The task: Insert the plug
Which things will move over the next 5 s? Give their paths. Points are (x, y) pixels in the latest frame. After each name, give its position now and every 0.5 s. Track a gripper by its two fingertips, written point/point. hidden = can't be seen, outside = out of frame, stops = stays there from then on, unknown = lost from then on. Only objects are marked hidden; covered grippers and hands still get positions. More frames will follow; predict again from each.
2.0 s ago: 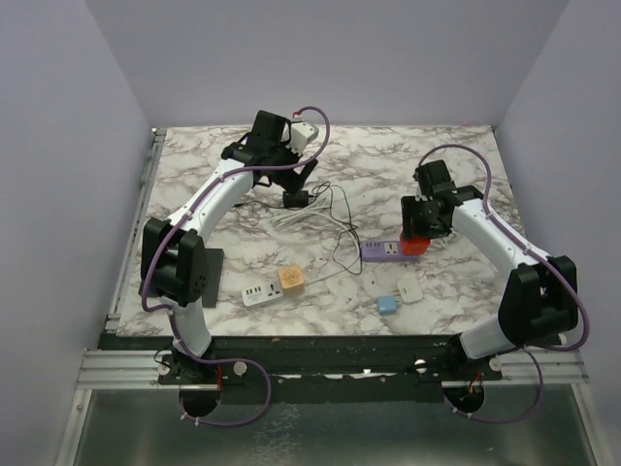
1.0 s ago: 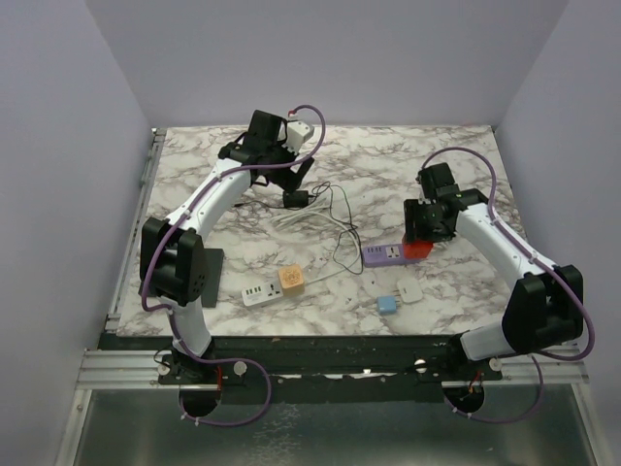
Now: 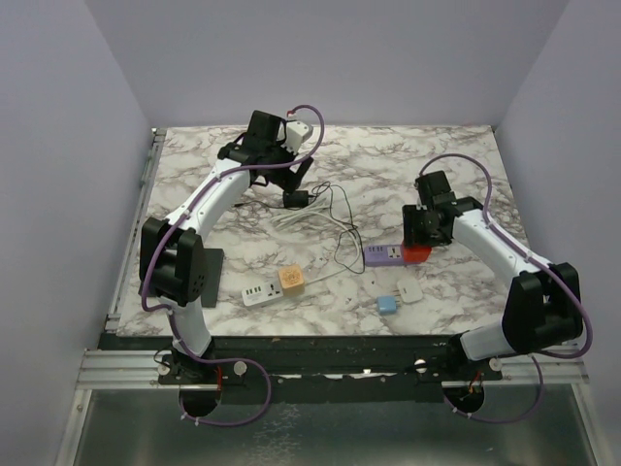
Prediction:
robot's left gripper: (272, 167)/(298, 185) (271, 166)/(297, 184) (266, 161)/(293, 179) (264, 157)/(291, 175) (263, 157)/(291, 175) (264, 157)/(291, 175) (264, 160)/(290, 180) (256, 171)/(283, 188) (213, 175)/(243, 187) (215, 183)/(243, 195) (216, 180)/(244, 192)
robot's right gripper: (409, 245)/(429, 245) (407, 245)/(428, 244) (399, 244)/(432, 244) (406, 230)/(429, 231) (420, 244)/(421, 244) (418, 243)/(418, 243) (414, 236)/(419, 237) (362, 186)/(384, 186) (293, 171)/(317, 155) (290, 201)/(303, 185) (294, 198)/(299, 193)

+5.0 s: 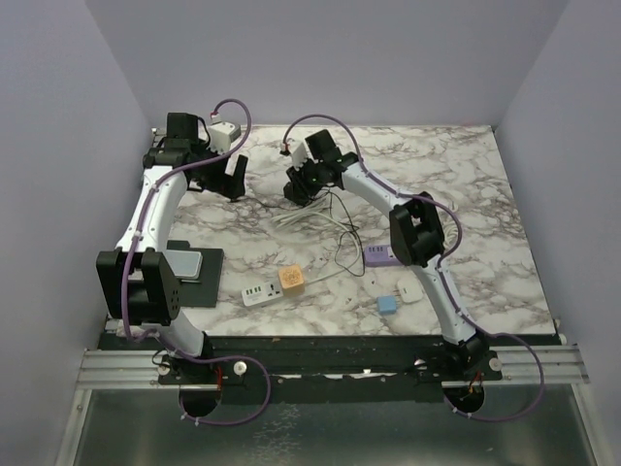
black power adapter: (296, 194) (298, 178) (283, 120) (284, 148) (286, 141) (278, 197) (270, 199) (262, 200) (261, 192) (261, 186) (250, 148)
robot's left gripper: (216, 180)/(244, 192) (218, 177)/(246, 190) (211, 165)/(242, 180) (209, 169)/(241, 186) (207, 170)/(240, 187) (220, 173)/(250, 195) (243, 187)/(263, 213) (257, 196)/(266, 211) (257, 191)/(262, 198) (255, 185)/(260, 194) (242, 144)/(249, 156)
robot's right gripper: (294, 198)/(299, 193) (295, 182)/(301, 177) (286, 125)/(289, 118) (284, 152)/(288, 148) (293, 147)/(289, 138) (282, 201)/(281, 196) (276, 200)/(275, 195) (265, 206)/(263, 202) (270, 212)/(268, 199) (317, 198)/(330, 187) (330, 229)/(346, 224)

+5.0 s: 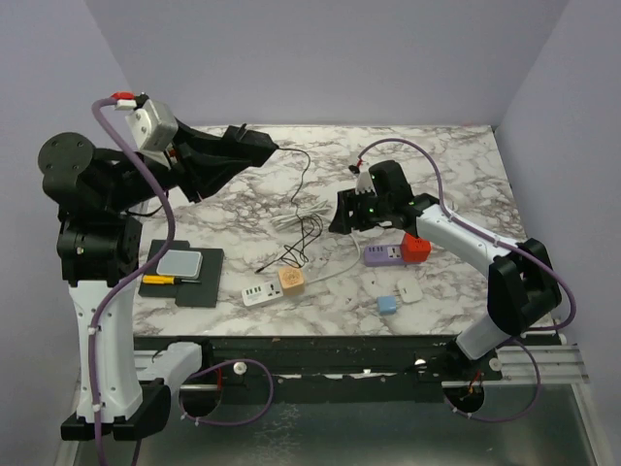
red cube plug: (415, 247) (415, 247) (415, 247) (415, 247) (415, 247) (426, 242) hidden hidden (427, 240) hidden (423, 246)
purple power strip: (391, 254) (391, 254) hidden hidden hidden hidden hidden hidden hidden (402, 245) (402, 245)
black power adapter: (249, 146) (182, 90) (126, 82) (157, 106) (161, 112) (177, 133) (201, 192) (214, 214) (229, 232) (244, 239) (250, 239)
white power strip: (273, 291) (273, 291) (273, 291) (273, 289) (274, 280) (291, 251) (295, 244) stops
tan cube plug: (291, 280) (291, 280) (291, 280) (291, 278) (292, 273) (309, 248) (313, 243) stops
robot's left gripper: (241, 142)/(248, 155) (167, 87)/(185, 97) (117, 79)/(141, 88) (150, 107)/(169, 116) (153, 110)/(172, 119) (168, 123)/(185, 132) (194, 186)/(205, 196) (216, 217)/(224, 227) (226, 229)/(232, 240) (247, 238)/(250, 251) (247, 237)/(251, 250)
robot's right gripper: (329, 229)/(346, 225) (306, 264)/(323, 251) (299, 282)/(306, 250) (291, 296)/(286, 263) (291, 284)/(291, 262) (309, 255)/(317, 231) (302, 237)/(312, 206) (259, 239)/(268, 222) (285, 265)/(286, 224) (275, 254)/(269, 215) (259, 252)/(249, 227)

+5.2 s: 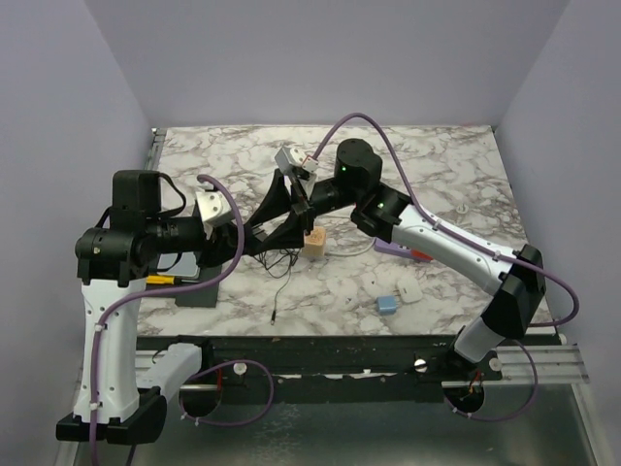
black power adapter: (253, 239) (253, 235) (252, 230) (257, 217) (253, 209) (233, 208) (208, 234) (206, 241) (207, 247) (231, 244) (253, 242)
robot's left gripper: (247, 235)/(251, 248) (248, 236)/(252, 248) (245, 219)/(262, 256) (254, 204)/(268, 237) (260, 204)/(267, 218) (258, 209)/(264, 220) (205, 232)/(215, 241) (203, 254)/(212, 263) (208, 250)/(217, 258) (219, 227)/(228, 234) (252, 244)/(260, 250)
robot's right gripper: (257, 250)/(248, 228) (247, 240)/(243, 230) (248, 230)/(245, 220) (267, 205)/(262, 196) (258, 203)/(255, 194) (255, 209)/(252, 190) (289, 206)/(300, 189) (272, 238)/(281, 228) (248, 253)/(258, 242) (263, 299)/(270, 285) (292, 274)/(304, 256)

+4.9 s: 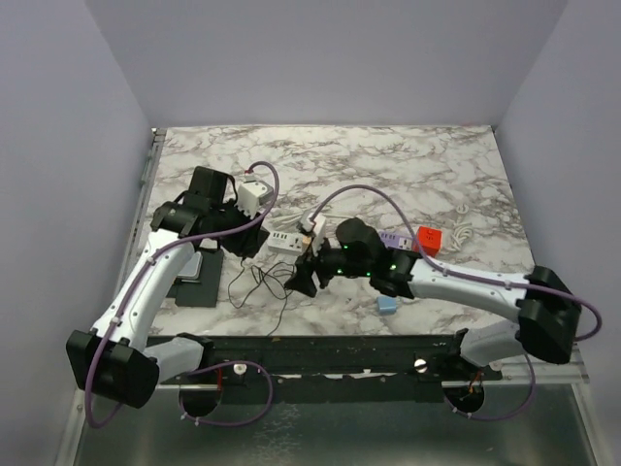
black power adapter: (251, 242) (266, 246) (274, 245) (275, 242) (275, 242) (275, 242) (275, 240) (277, 240) (278, 240) (275, 241) (270, 240)
robot's left gripper: (251, 242)/(258, 249) (264, 248)/(271, 253) (272, 251)/(280, 256) (272, 245)/(280, 250) (275, 242)/(283, 247) (269, 248)/(277, 253) (272, 241)/(280, 246) (274, 243)/(282, 248) (276, 244)/(284, 249) (273, 233)/(281, 239) (268, 225)/(273, 236)
robot's right gripper: (285, 283)/(295, 264) (321, 244)/(343, 222) (307, 252)/(321, 225) (308, 243)/(318, 227) (300, 254)/(311, 238) (300, 242)/(316, 230) (298, 246)/(322, 229) (303, 236)/(329, 221) (311, 230)/(337, 219) (306, 214)/(330, 202) (286, 213)/(300, 201)

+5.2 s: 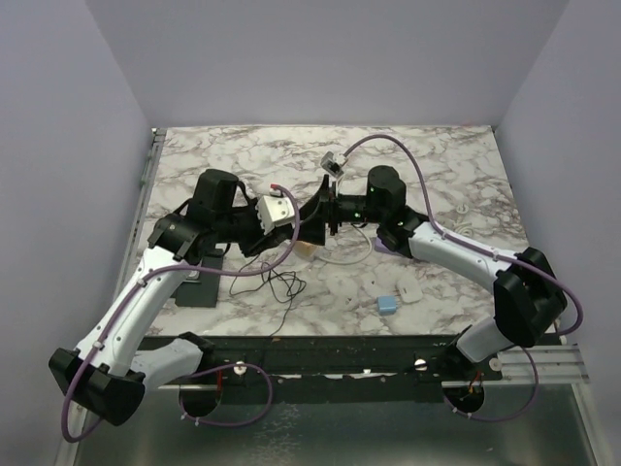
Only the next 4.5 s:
black power adapter: (269, 240) (276, 246) (280, 247) (282, 246) (282, 243) (283, 243) (284, 246) (285, 253) (281, 258) (278, 256)
robot's left gripper: (276, 232)/(279, 243) (288, 244)/(290, 255) (290, 244)/(293, 255) (292, 245)/(294, 256) (286, 237)/(296, 261) (289, 247)/(293, 256) (280, 244)/(286, 253) (279, 259)/(284, 269) (282, 260)/(287, 269) (279, 252)/(291, 275)
robot's right gripper: (288, 234)/(293, 217) (296, 244)/(294, 220) (295, 252)/(291, 229) (292, 246)/(290, 236) (292, 245)/(290, 235) (296, 240)/(294, 230) (297, 245)/(294, 223) (299, 252)/(289, 230) (293, 256)/(287, 242) (287, 252)/(284, 243)

